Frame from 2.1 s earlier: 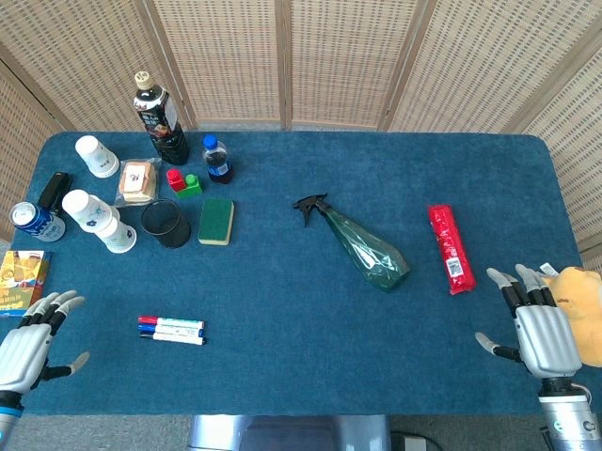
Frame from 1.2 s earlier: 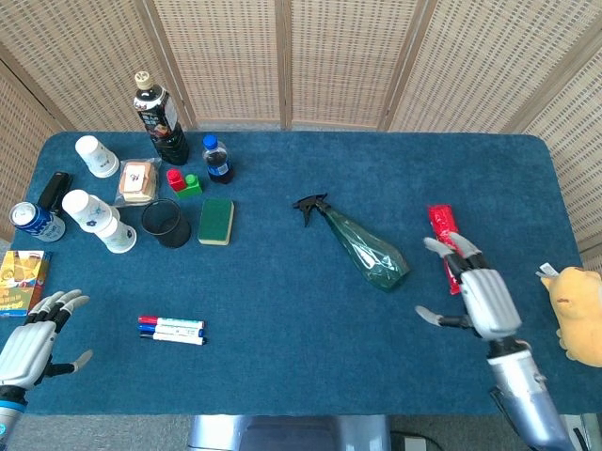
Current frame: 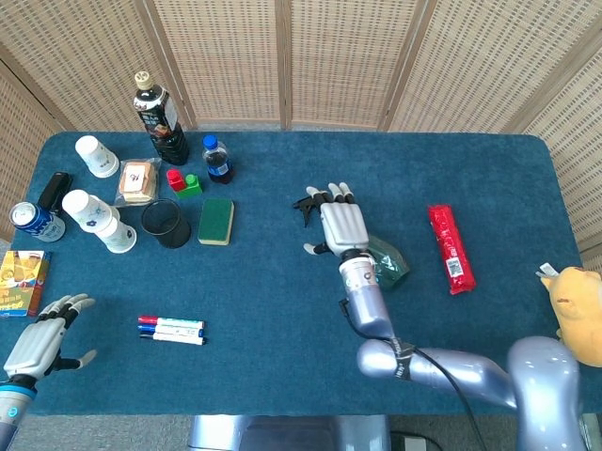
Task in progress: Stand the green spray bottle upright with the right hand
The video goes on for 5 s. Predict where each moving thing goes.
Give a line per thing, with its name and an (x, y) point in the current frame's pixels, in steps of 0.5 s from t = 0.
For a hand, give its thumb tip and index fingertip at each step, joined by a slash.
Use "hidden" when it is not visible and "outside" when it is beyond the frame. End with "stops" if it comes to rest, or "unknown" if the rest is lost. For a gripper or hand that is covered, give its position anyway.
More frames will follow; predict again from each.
green spray bottle: (363, 246) (363, 246) (363, 246) (364, 247) (368, 249) (372, 252) (369, 258) (355, 263) (355, 250) (360, 242) (368, 237)
right hand: (305, 246)/(308, 189) (305, 240)/(308, 186) (321, 235)/(325, 186) (329, 231)/(331, 195) (334, 231)/(337, 199) (338, 232)/(340, 201) (330, 244)/(336, 210) (318, 244)/(331, 218) (330, 223)/(346, 201) (343, 217)/(362, 192) (358, 221)/(377, 193)

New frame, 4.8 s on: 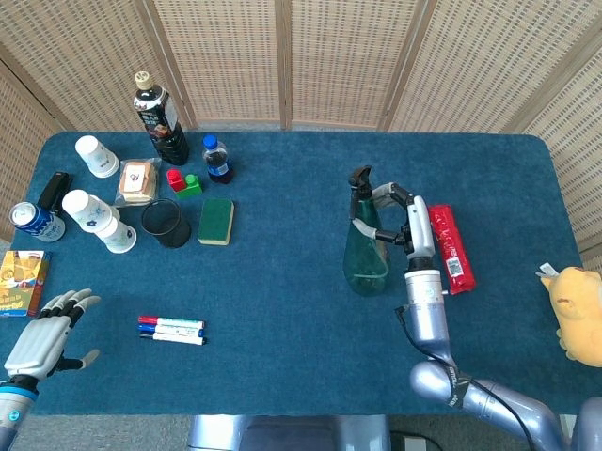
green spray bottle: (365, 241) (373, 232) (375, 234) (377, 236) (376, 237) (377, 236) (385, 237) stops
left hand: (98, 351)/(100, 299) (99, 349)/(100, 296) (99, 349)/(101, 296) (102, 349)/(104, 296) (105, 349)/(108, 296) (106, 349)/(110, 297) (108, 349)/(113, 297) (110, 349)/(114, 297) (112, 349)/(115, 297) stops
right hand: (355, 221)/(373, 194) (363, 221)/(382, 193) (366, 230)/(384, 200) (370, 237)/(385, 205) (370, 241)/(384, 204) (371, 241)/(385, 202) (365, 235)/(380, 201) (367, 235)/(380, 200) (372, 234)/(379, 197) (380, 236)/(387, 199) (392, 237)/(397, 198)

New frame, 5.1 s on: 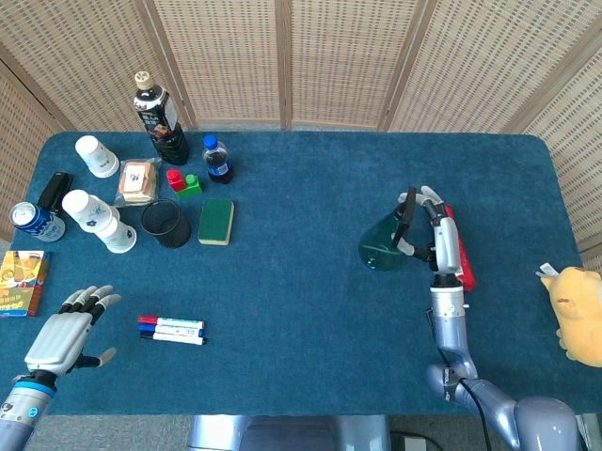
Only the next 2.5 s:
left hand: (115, 350)/(120, 297) (118, 350)/(123, 298) (110, 351)/(115, 299) (93, 356)/(94, 303) (82, 365)/(79, 313) (83, 365)/(77, 314)
right hand: (394, 237)/(399, 198) (411, 236)/(417, 199) (456, 240)/(464, 205) (475, 256)/(488, 225) (468, 284)/(479, 250) (479, 306)/(493, 270)

